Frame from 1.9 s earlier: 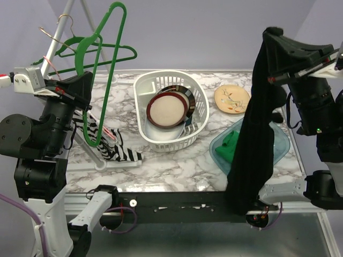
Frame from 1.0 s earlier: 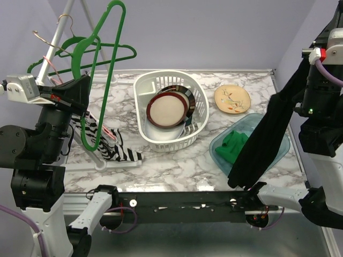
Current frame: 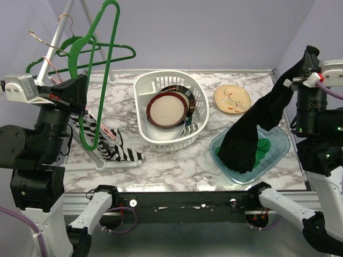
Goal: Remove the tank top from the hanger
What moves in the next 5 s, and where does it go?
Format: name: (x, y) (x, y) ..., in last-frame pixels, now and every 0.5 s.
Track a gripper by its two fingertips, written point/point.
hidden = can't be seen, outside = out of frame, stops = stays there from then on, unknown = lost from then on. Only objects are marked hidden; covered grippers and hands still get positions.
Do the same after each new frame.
black tank top: (255, 122) (245, 142) (241, 147) (242, 150) stops
green hanger: (91, 70) (91, 70) (90, 70) (86, 70) (84, 70) (85, 71) (87, 81) (103, 91) (144, 110) (159, 120) (160, 118)
robot's left gripper: (83, 72)/(84, 72) (83, 72)/(84, 72) (82, 73)/(84, 73) (78, 73)/(79, 73) (77, 73)/(78, 73) (78, 73)/(79, 73) (80, 77)/(82, 77) (96, 82)/(97, 82) (134, 107)/(134, 108) (144, 118)/(145, 119) (146, 115)/(147, 116)
robot's right gripper: (309, 47)/(309, 47) (265, 91)/(265, 91) (253, 123)/(253, 124) (249, 144)/(250, 144) (258, 137)/(263, 145) (245, 130)/(250, 133) (239, 140)/(249, 147) (217, 100)/(228, 99) (200, 92)/(192, 63) (168, 88)/(153, 64) (151, 92)/(137, 72)

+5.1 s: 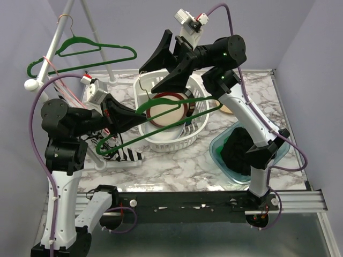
green hanger: (160, 117) (158, 114) (136, 110) (108, 106) (98, 93) (93, 86) (87, 87) (84, 88) (89, 82) (86, 76) (89, 73)
green hanger: (81, 54) (81, 54) (81, 54) (81, 54) (80, 54) (83, 52) (84, 53) (85, 52) (81, 48) (71, 47) (77, 43)
robot's left gripper: (146, 114)/(147, 115) (147, 111)/(147, 112) (132, 105)/(133, 106) (102, 99)/(103, 99) (92, 86)/(93, 85) (89, 78)/(90, 78) (88, 82)/(89, 82) (79, 77)/(80, 76) (87, 74)/(88, 73) (78, 72)/(79, 71) (85, 71)/(86, 70)
robot's right gripper: (151, 92)/(138, 73) (151, 94)/(142, 79) (156, 67)/(162, 51) (187, 46)/(200, 36) (197, 47)/(212, 37) (200, 46)/(216, 36) (199, 48)/(215, 38) (202, 52)/(218, 42) (202, 52)/(219, 41) (193, 50)/(210, 40) (196, 52)/(213, 43)

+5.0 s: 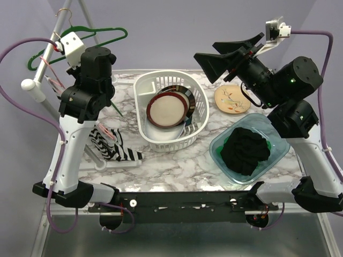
green hanger: (89, 73) (87, 70) (89, 71) (87, 71) (89, 71) (86, 75) (83, 81) (84, 82) (80, 81) stops
green hanger: (77, 43) (68, 43) (66, 42) (63, 41) (64, 40) (76, 36) (88, 42) (86, 39) (86, 42) (89, 46) (86, 43)
pink wire hanger: (75, 103) (75, 103) (74, 103) (74, 103) (75, 103) (76, 103) (72, 117) (80, 109) (76, 113) stops
robot's left gripper: (85, 71)/(86, 70) (81, 68)/(82, 67) (81, 70)/(82, 69) (79, 72)/(80, 71) (81, 72)/(82, 71) (79, 77)/(85, 71) (76, 79)/(99, 65) (81, 74)/(106, 66) (73, 77)/(97, 72) (33, 96)/(55, 95) (32, 97)/(58, 94)
robot's right gripper: (196, 52)/(213, 43) (208, 59)/(226, 48) (213, 62)/(231, 50) (218, 63)/(235, 50) (226, 69)/(243, 54) (239, 73)/(255, 58) (237, 77)/(253, 62) (226, 83)/(240, 71) (157, 100)/(166, 93) (105, 121)/(116, 112) (97, 144)/(107, 132)

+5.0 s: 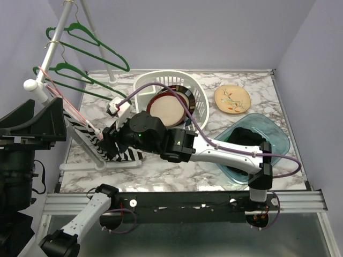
black-and-white striped tank top: (98, 135) (98, 135) (100, 132) (99, 124) (108, 133) (111, 135) (122, 136) (133, 135) (132, 132) (130, 130) (128, 130)
pink wire hanger: (75, 112) (72, 109) (70, 97) (82, 91) (100, 105) (104, 110) (117, 108) (123, 102) (121, 97) (119, 95) (115, 96)
robot's left gripper: (32, 97)/(58, 94) (30, 96)/(61, 90) (38, 93)/(69, 85) (55, 92)/(82, 91) (85, 85)/(106, 90) (95, 81)/(112, 86) (111, 78)/(111, 78) (108, 69)/(108, 69) (103, 65)/(103, 65) (102, 63)/(102, 63) (99, 64)/(99, 64)
robot's right gripper: (97, 144)/(107, 132) (103, 137)/(103, 137) (107, 126)/(107, 126) (128, 127)/(128, 127) (144, 135)/(144, 135) (150, 138)/(150, 138) (152, 140)/(159, 128) (166, 126)/(178, 115) (165, 115)/(177, 104) (144, 115)/(159, 105) (143, 107)/(145, 106)

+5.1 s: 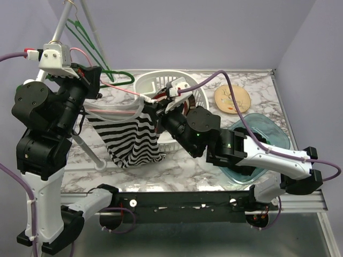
black-and-white striped tank top: (128, 130) (150, 125) (147, 134) (154, 143) (182, 126) (252, 109) (259, 108) (252, 121) (259, 131) (246, 143) (243, 145)
pink wire hanger: (115, 96) (117, 97) (118, 103) (123, 129) (119, 133) (119, 131) (118, 129) (118, 126) (119, 122) stops
robot's left gripper: (99, 65)/(99, 65) (93, 68)/(93, 68) (100, 69)/(100, 69) (109, 92)/(109, 92) (105, 97)/(105, 97) (102, 95)/(102, 95) (99, 92)/(99, 92) (97, 90)/(97, 90) (100, 86)/(100, 86) stops
robot's right gripper: (145, 105)/(145, 105) (191, 98)/(191, 98) (182, 108)/(182, 108) (156, 113)/(156, 113) (199, 77)/(199, 77) (289, 20)/(289, 20) (283, 61)/(283, 61) (277, 86)/(277, 86) (316, 101)/(316, 101) (245, 126)/(245, 126) (234, 151)/(235, 152)

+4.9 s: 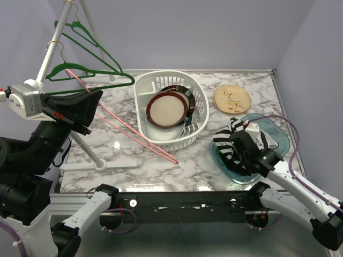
pink wire hanger: (119, 122) (117, 120) (117, 120) (116, 118) (118, 114) (121, 104) (120, 105) (121, 106) (121, 106) (121, 103) (117, 100)
robot's left gripper: (100, 86)/(100, 86) (97, 86)/(97, 86) (97, 86)/(97, 86) (96, 84)/(96, 84) (99, 79)/(99, 79) (103, 72)/(103, 72) (105, 76)/(105, 76) (106, 78)/(106, 78) (106, 78)/(106, 78) (90, 77)/(113, 80) (57, 80)/(86, 88)
robot's right gripper: (236, 149)/(237, 149) (229, 140)/(240, 144) (220, 127)/(234, 127) (224, 130)/(233, 129) (231, 138)/(236, 139) (223, 132)/(240, 134) (214, 108)/(225, 97) (168, 123)/(174, 107) (160, 126)/(162, 123) (161, 126)/(161, 126) (158, 124)/(158, 124)

